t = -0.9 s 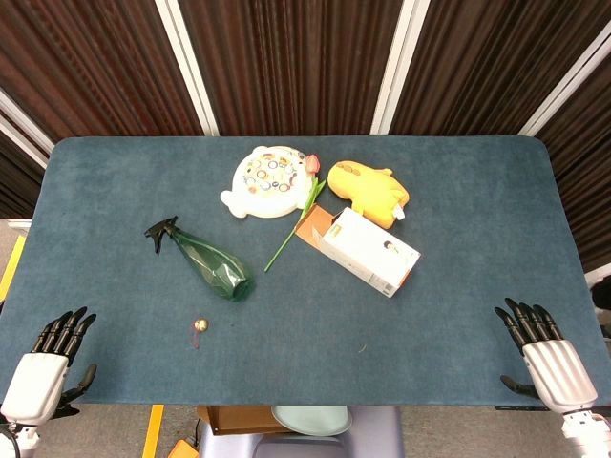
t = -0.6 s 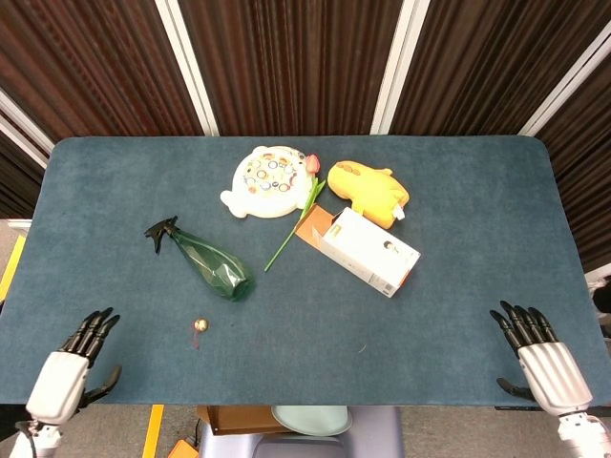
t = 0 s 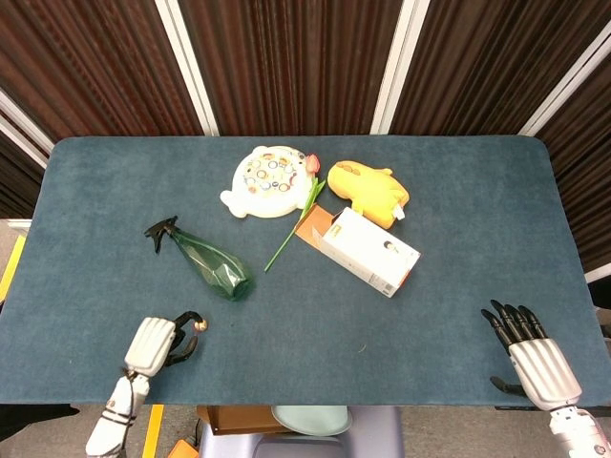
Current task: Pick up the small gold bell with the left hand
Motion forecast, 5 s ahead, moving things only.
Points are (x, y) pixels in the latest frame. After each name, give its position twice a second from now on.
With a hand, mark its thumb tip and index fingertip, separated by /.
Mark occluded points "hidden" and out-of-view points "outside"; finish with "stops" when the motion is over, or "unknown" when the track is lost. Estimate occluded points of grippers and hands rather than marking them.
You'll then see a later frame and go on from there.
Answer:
small gold bell with red string: (200, 325) (200, 325) (202, 325) (202, 325) (202, 325) (201, 324) (192, 317) (191, 317) (193, 321) (195, 324) (196, 325)
left robot hand: (197, 337)/(201, 322) (199, 329)/(201, 320) (198, 326)/(199, 320) (198, 325)/(199, 321) (198, 324)/(199, 321) (196, 323)/(196, 319) (187, 318)/(186, 313) (184, 317)/(183, 312) (186, 320)/(187, 314) (187, 323)/(191, 312) (188, 324)/(194, 310)

